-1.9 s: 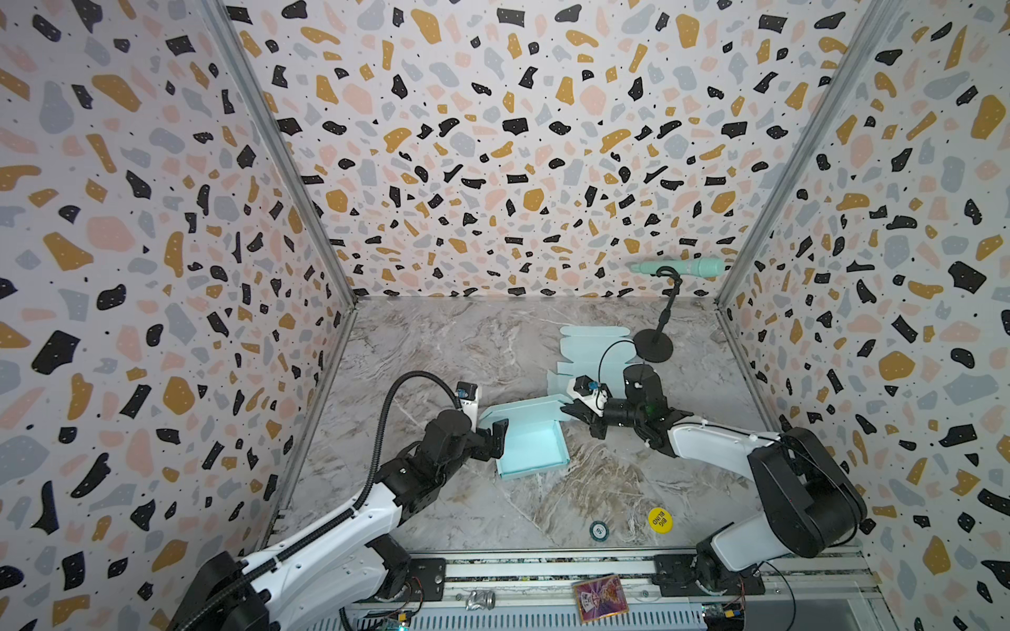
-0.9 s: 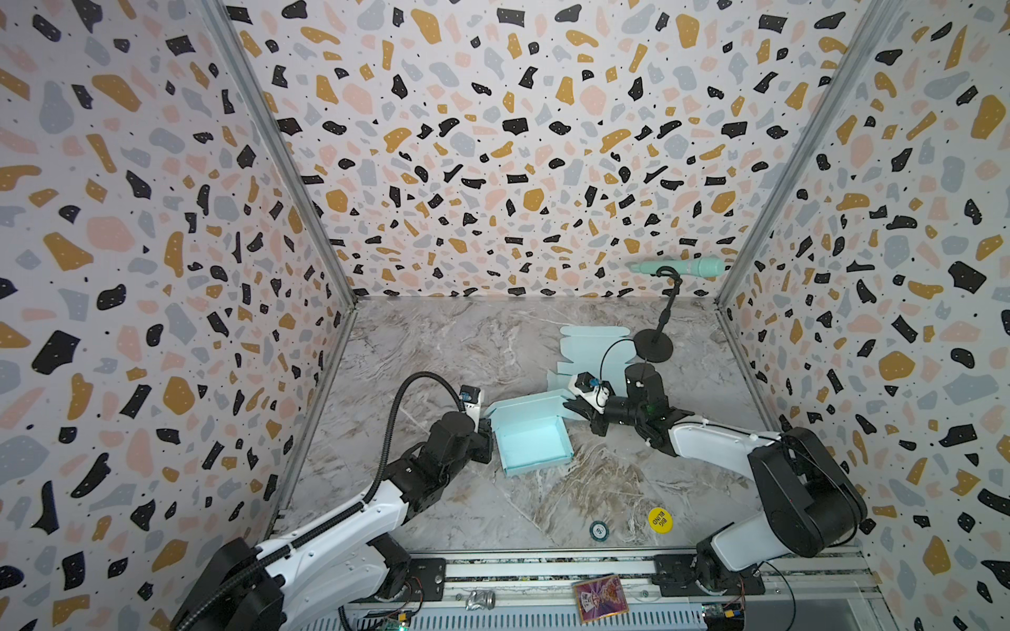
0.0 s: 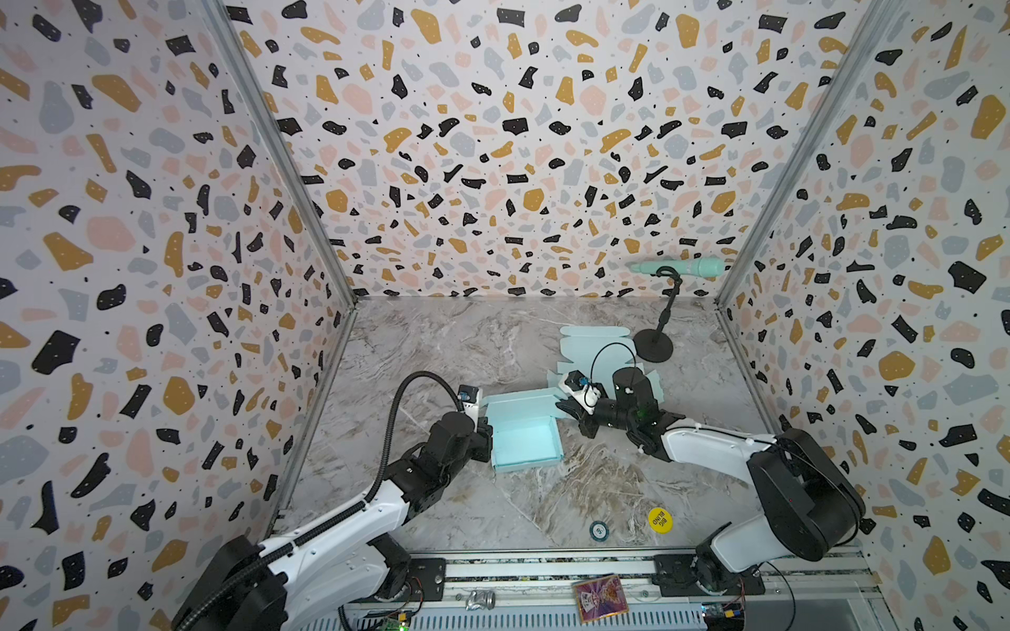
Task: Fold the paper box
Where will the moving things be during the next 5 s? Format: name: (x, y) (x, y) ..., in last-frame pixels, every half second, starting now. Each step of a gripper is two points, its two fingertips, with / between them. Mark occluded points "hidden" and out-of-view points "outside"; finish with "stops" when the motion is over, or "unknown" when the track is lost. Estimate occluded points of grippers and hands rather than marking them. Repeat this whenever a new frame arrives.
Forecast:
robot's left gripper: (486, 420)/(487, 420) (485, 414)/(485, 414) (483, 414)/(484, 414) (483, 415)/(484, 415) (483, 415)/(484, 415) (479, 416)/(480, 416) (478, 424)/(478, 424) (478, 434)/(479, 434) (477, 435)/(478, 435) (478, 437)/(478, 437) (478, 446)/(479, 446)
robot's right gripper: (557, 405)/(557, 404) (546, 410)/(548, 408) (547, 405)/(553, 401) (550, 403)/(555, 399) (551, 400)/(553, 399) (539, 401)/(541, 400) (533, 406)/(536, 404) (534, 421)/(537, 419) (533, 426)/(536, 424) (533, 429)/(536, 427) (535, 445)/(542, 439)

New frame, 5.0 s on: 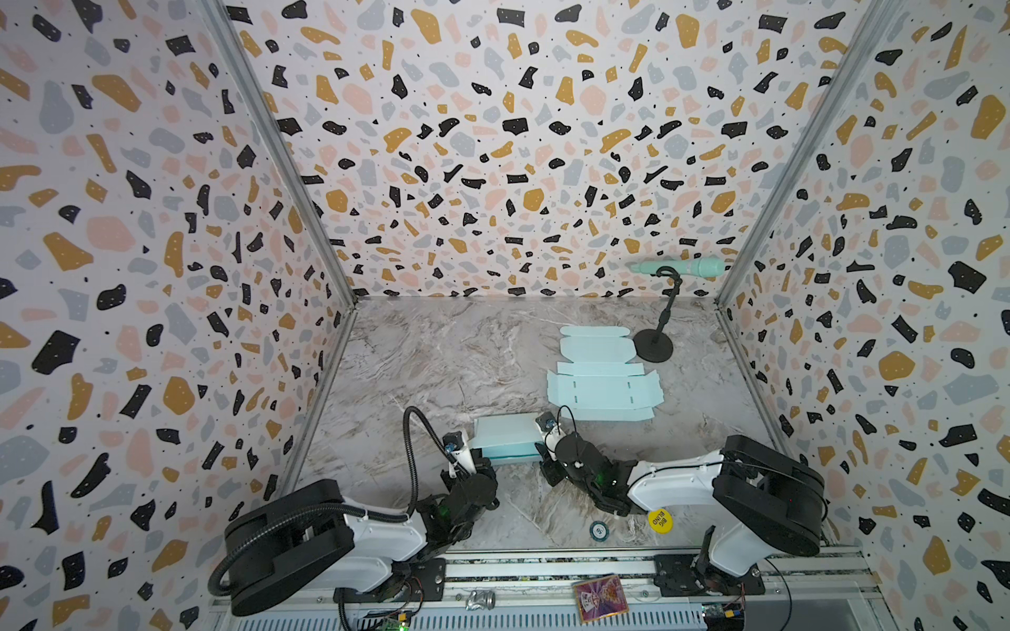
robot's left gripper: (478, 446)/(479, 446) (480, 446)/(481, 446) (482, 445)/(483, 444) (481, 446)/(490, 446) (476, 453)/(516, 459) (462, 421)/(501, 418) (469, 427)/(494, 425) (472, 431)/(493, 430) (472, 434)/(495, 434) (474, 436)/(500, 436) (476, 456)/(500, 455)
robot's right gripper: (535, 445)/(542, 439) (555, 461)/(574, 445) (547, 400)/(570, 389) (531, 422)/(551, 411) (529, 421)/(549, 411) (529, 424)/(548, 414) (529, 426)/(549, 415) (534, 425)/(554, 416) (538, 422)/(557, 414) (542, 442)/(564, 430) (537, 455)/(559, 444)

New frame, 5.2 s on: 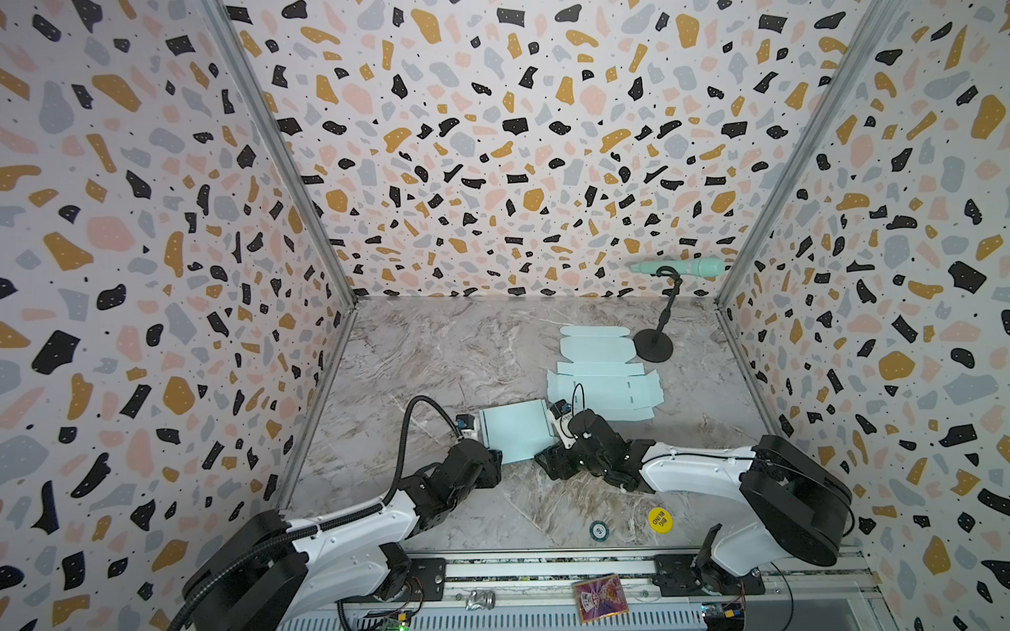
robot's left gripper: (478, 455)/(501, 455) (486, 457)/(506, 456) (485, 458)/(503, 457) (484, 457)/(507, 456) (473, 440)/(505, 440) (470, 429)/(496, 428) (483, 445)/(507, 444) (484, 450)/(507, 448) (485, 449)/(506, 447) (484, 448)/(502, 445) (482, 442)/(499, 439)
robot's right gripper: (535, 457)/(556, 446) (533, 459)/(550, 450) (534, 451)/(548, 445) (534, 450)/(548, 444) (552, 432)/(571, 425) (551, 442)/(569, 435) (537, 440)/(556, 432) (532, 449)/(550, 440) (529, 449)/(546, 441) (528, 442)/(545, 435) (529, 439)/(549, 430)

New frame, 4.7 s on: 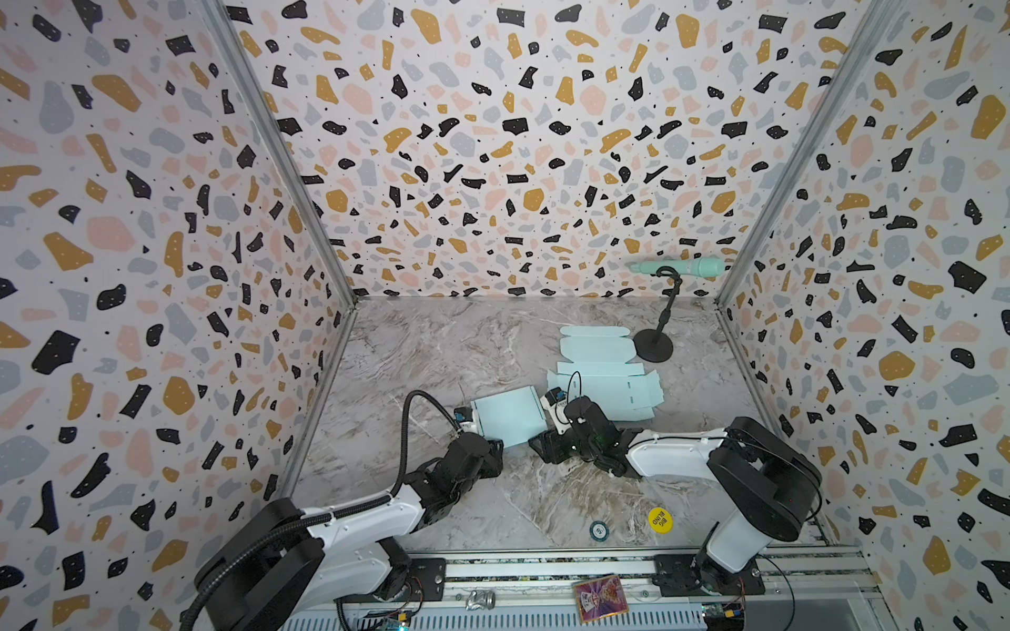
robot's right gripper: (529, 441)/(546, 433) (530, 434)/(553, 424) (530, 431)/(553, 420) (523, 438)/(544, 427) (522, 435)/(542, 425) (523, 434)/(542, 424) (522, 433)/(542, 423) (520, 429)/(542, 417) stops

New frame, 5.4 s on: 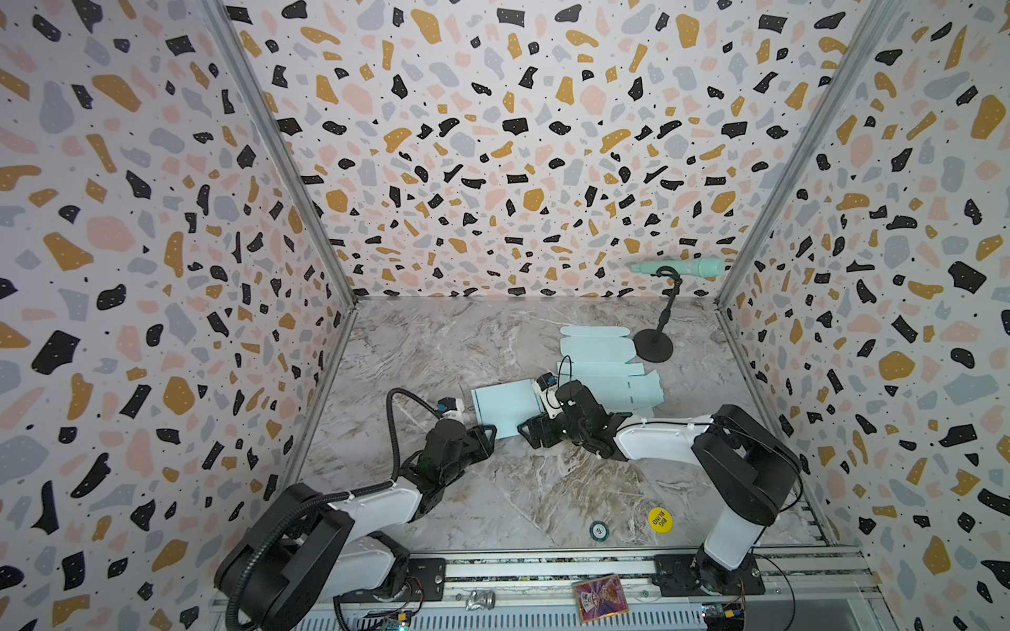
robot's right gripper: (518, 428)/(541, 417) (518, 433)/(541, 423) (518, 433)/(541, 422) (529, 429)/(555, 417) (518, 376)/(545, 361) (503, 384)/(524, 366) (503, 386)/(524, 368) stops

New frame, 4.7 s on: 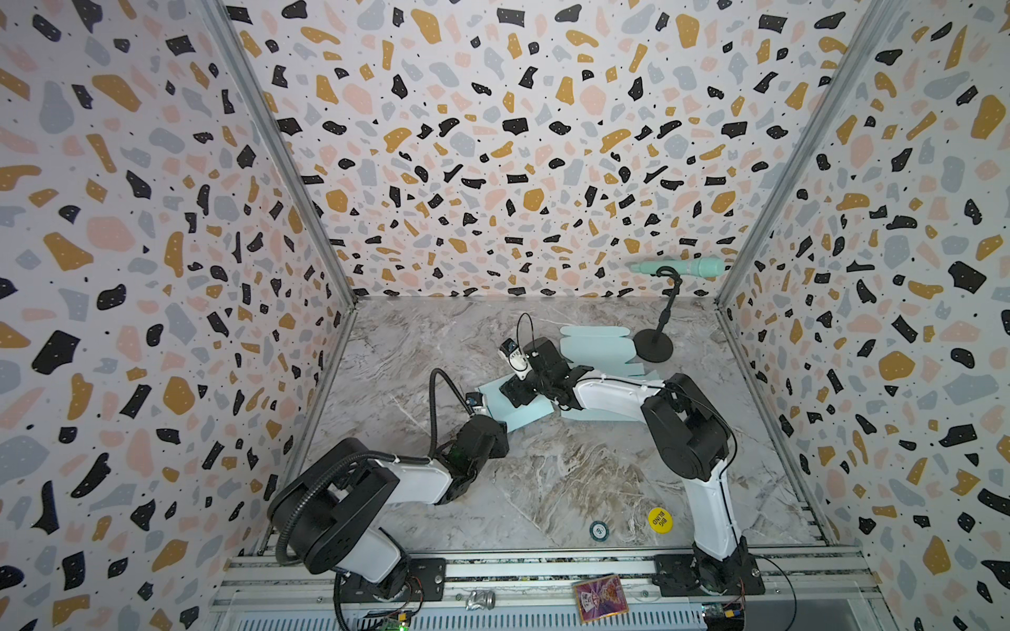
robot's left gripper: (482, 427)/(504, 426) (484, 430)/(501, 429) (491, 422)/(505, 421) (498, 432)/(512, 430) (500, 429)/(510, 428) (494, 428)/(507, 427) (477, 416)/(492, 414) (475, 422)/(489, 420) (471, 419)/(494, 417) (474, 400)/(501, 399) (480, 400)/(504, 401)
robot's right gripper: (502, 391)/(522, 372) (501, 392)/(522, 374) (501, 393)/(522, 374) (501, 393)/(521, 374) (501, 392)/(521, 373) (502, 391)/(522, 372) (502, 393)/(523, 374) (523, 409)/(547, 389) (533, 441)/(557, 420) (557, 440)/(583, 428) (529, 453)/(552, 438)

